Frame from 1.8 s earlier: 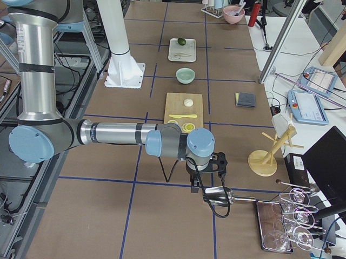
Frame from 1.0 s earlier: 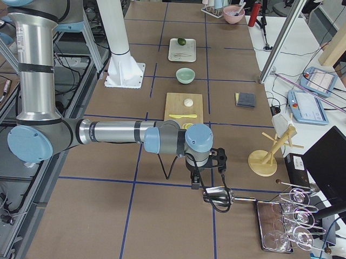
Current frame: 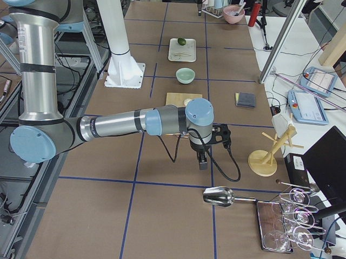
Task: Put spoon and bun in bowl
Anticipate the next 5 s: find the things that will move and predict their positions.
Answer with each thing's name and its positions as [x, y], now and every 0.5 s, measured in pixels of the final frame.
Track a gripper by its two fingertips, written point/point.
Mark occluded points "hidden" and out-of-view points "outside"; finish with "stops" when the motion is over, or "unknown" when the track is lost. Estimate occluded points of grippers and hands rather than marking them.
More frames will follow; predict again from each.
white spoon: [182, 54] [182, 54] [182, 54] [182, 54] [182, 54] [182, 54] [182, 54] hidden hidden hidden [195, 50]
robot's left gripper: [198, 12]/[198, 17] [191, 28]/[192, 34] [187, 42]/[188, 48] [185, 48]/[186, 54] [184, 51]/[184, 57] [183, 52]/[184, 57] [183, 54]/[184, 57] [183, 54]/[183, 55] [186, 49]/[186, 50] [193, 41]/[194, 42] [196, 47]/[196, 48]
robot's right gripper: [199, 147]/[202, 166] [200, 138]/[203, 156] [201, 123]/[202, 140] [204, 112]/[204, 128] [202, 100]/[201, 115] [199, 91]/[197, 105] [198, 87]/[196, 100] [197, 86]/[195, 100] [196, 85]/[194, 98] [193, 92]/[192, 104] [191, 95]/[190, 106]

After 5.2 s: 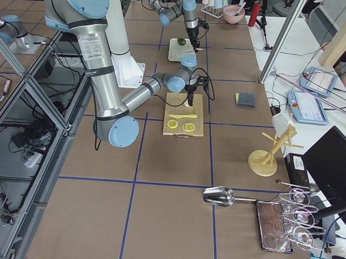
white round bun: [188, 102] [188, 102] [189, 101] [189, 100] [191, 96] [194, 93] [192, 86] [190, 78] [188, 70] [185, 72] [182, 75]
white spoon: [195, 50] [194, 55] [194, 59] [194, 63] hidden hidden hidden hidden [191, 74] stops
robot's left gripper: [194, 52]/[195, 53] [193, 58]/[194, 59] [193, 62]/[194, 63] [193, 68]/[194, 69] [191, 71]/[192, 72] [191, 68]/[194, 70] [192, 50]/[196, 55] [198, 36]/[200, 42] [201, 30]/[203, 36] [204, 24]/[204, 31] [204, 22]/[203, 29]
robot's right gripper: [191, 95]/[191, 106] [191, 96]/[190, 106] [190, 97]/[189, 105] [189, 99]/[189, 100] [192, 95]/[192, 97] [194, 92]/[194, 93] [197, 82]/[197, 83] [193, 73]/[193, 74] [188, 69]/[188, 70] [188, 62]/[188, 71] [189, 60]/[188, 71]

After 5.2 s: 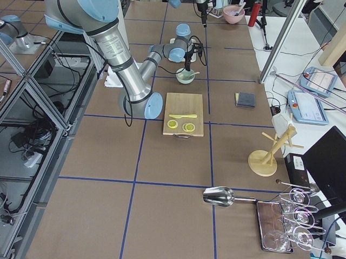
robot's left gripper: [204, 20]/[204, 28] [205, 10]/[204, 16] outside/[202, 5] outside outside outside outside outside stops
robot's right gripper: [190, 60]/[189, 71] [194, 61]/[193, 72] [202, 68]/[202, 79] [210, 88]/[212, 101] [208, 121]/[213, 135] [199, 147]/[204, 164] [194, 154]/[198, 172] [192, 156]/[195, 174] stops

